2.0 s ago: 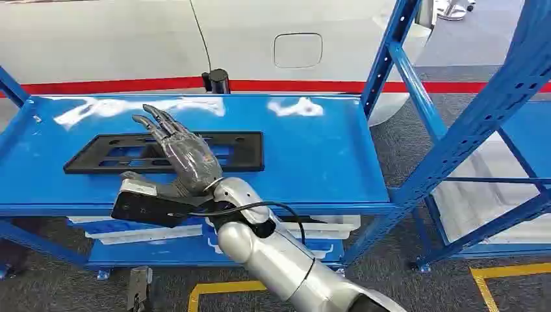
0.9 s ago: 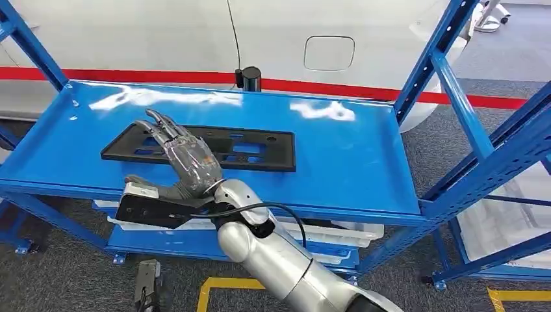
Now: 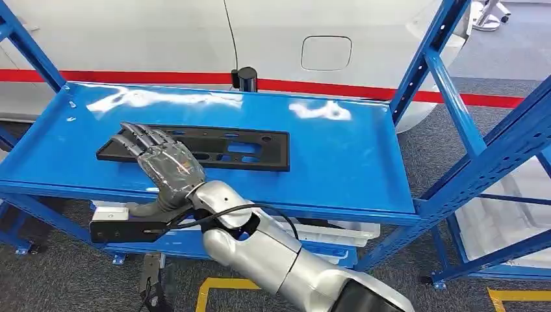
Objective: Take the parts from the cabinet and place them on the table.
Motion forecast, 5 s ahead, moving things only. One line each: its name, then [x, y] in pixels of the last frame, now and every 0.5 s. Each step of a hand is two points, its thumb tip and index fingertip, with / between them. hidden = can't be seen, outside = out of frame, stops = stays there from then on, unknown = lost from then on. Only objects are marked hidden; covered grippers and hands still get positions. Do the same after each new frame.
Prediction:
five-fingered robot hand: [123, 208]/[113, 137] [147, 216]/[113, 163] [168, 200]/[144, 158] [177, 182]/[155, 145] [198, 165]/[183, 133] [258, 152]/[250, 113] [299, 155]/[296, 118] [297, 159]/[295, 119] [278, 162]/[276, 119] [260, 165]/[257, 120] [243, 165]/[239, 128]

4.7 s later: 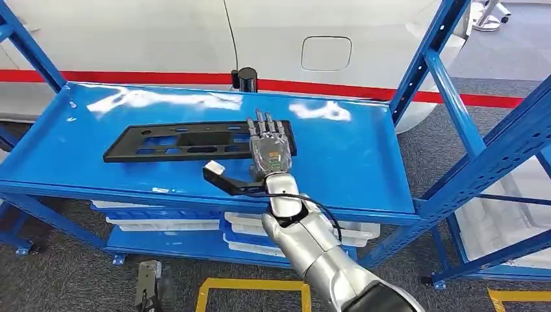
black plastic license plate bracket: [203, 141] [203, 140] [203, 138] [203, 136] [203, 136] [207, 136] [212, 136] stops
five-fingered robot hand: [252, 166]/[250, 120] [237, 165]/[232, 133] [222, 163]/[214, 146] [213, 161]/[196, 130] [187, 174]/[165, 133] [179, 180]/[157, 137] [177, 184]/[155, 141] [173, 187]/[152, 143] [168, 185]/[144, 139] [161, 183]/[133, 136] [155, 183]/[124, 138]

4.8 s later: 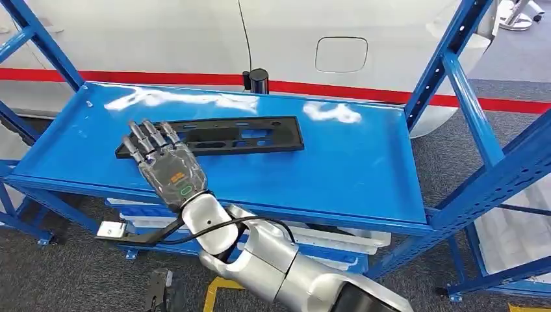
black plastic license plate bracket: [212, 136] [217, 137] [223, 139] [195, 142] [207, 142] [215, 142] [212, 142] [212, 142] [212, 142] [212, 142] [209, 137]
five-fingered robot hand: [155, 183]/[124, 138] [155, 183]/[123, 137] [155, 183]/[122, 136] [158, 186]/[130, 142] [157, 187]/[126, 142] [155, 196]/[126, 153] [140, 232]/[110, 194] [132, 255]/[96, 225] [185, 204]/[159, 163] [269, 158]/[260, 118] [282, 158]/[279, 123]

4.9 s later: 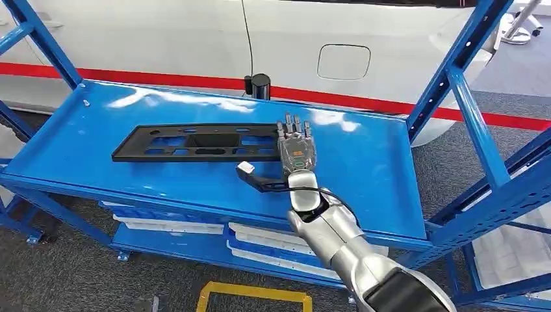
black plastic license plate bracket: [212, 142] [197, 118] [182, 93] [257, 60] [372, 71] [364, 95] [334, 97] [303, 99] [318, 100] [334, 103] [343, 101]
five-fingered robot hand: [283, 159]/[279, 123] [276, 154]/[277, 124] [269, 149]/[276, 125] [312, 141]/[331, 128] [388, 169]/[418, 160] [387, 191]/[417, 183] [373, 182]/[397, 173] [360, 174]/[377, 163] [369, 180]/[388, 170] [378, 185]/[400, 177] [379, 186]/[404, 177]

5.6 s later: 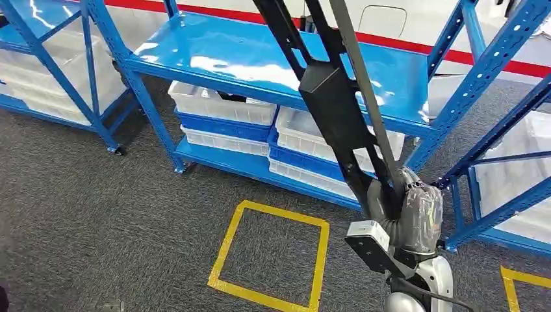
black plastic license plate bracket: [336, 99] [330, 96] [319, 101] [329, 102] [335, 109] [336, 108] [330, 112] [336, 108] [339, 107] [343, 106] [347, 105]
five-fingered robot hand: [375, 182]/[399, 172] [370, 179]/[394, 169] [365, 181]/[388, 171] [367, 184]/[391, 174] [372, 191]/[398, 181] [371, 194]/[399, 184] [370, 194]/[399, 184] [371, 192]/[399, 183] [372, 193]/[400, 183] [373, 194]/[401, 184] [375, 194]/[404, 185]
human hand on the left: outside outside outside outside outside outside [47, 43]/[41, 59] [110, 28]/[103, 41] [159, 19]/[151, 33] [207, 11]/[199, 25] [228, 8]/[220, 22]
human hand on the right: outside outside [37, 155]/[47, 164] [69, 137]/[77, 147] [123, 115]/[126, 124] [164, 98]/[165, 107] [222, 87]/[219, 96] [263, 84]/[257, 91] outside outside outside

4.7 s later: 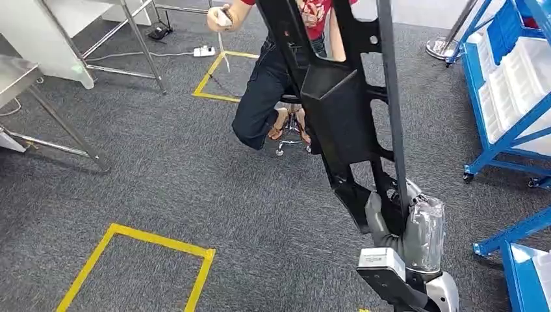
black plastic license plate bracket: [344, 105] [350, 105] [355, 105] [353, 105] [353, 105] [355, 103] [357, 102] [356, 103] [355, 103] [368, 103] [386, 103]
five-fingered robot hand: [374, 194]/[402, 184] [376, 195]/[406, 186] [379, 196]/[409, 188] [379, 194]/[409, 187] [378, 193]/[408, 186] [378, 193]/[408, 186] [378, 192]/[407, 185] [376, 190]/[404, 183] [374, 189]/[400, 181] [382, 189]/[407, 181] [393, 190]/[416, 183]
human hand on the left: [226, 8]/[219, 22] [230, 9]/[221, 22] [233, 9]/[224, 23] [235, 16]/[225, 30] [220, 22]/[212, 35] [209, 42]/[199, 56] [207, 57]/[197, 72] [246, 57]/[235, 72] [285, 58]/[273, 72] [323, 60]/[313, 72] [360, 63]/[353, 71]
human hand on the right: outside outside outside outside outside outside outside outside [425, 169]/[417, 174] [462, 199]/[449, 201] [507, 236]/[489, 234]

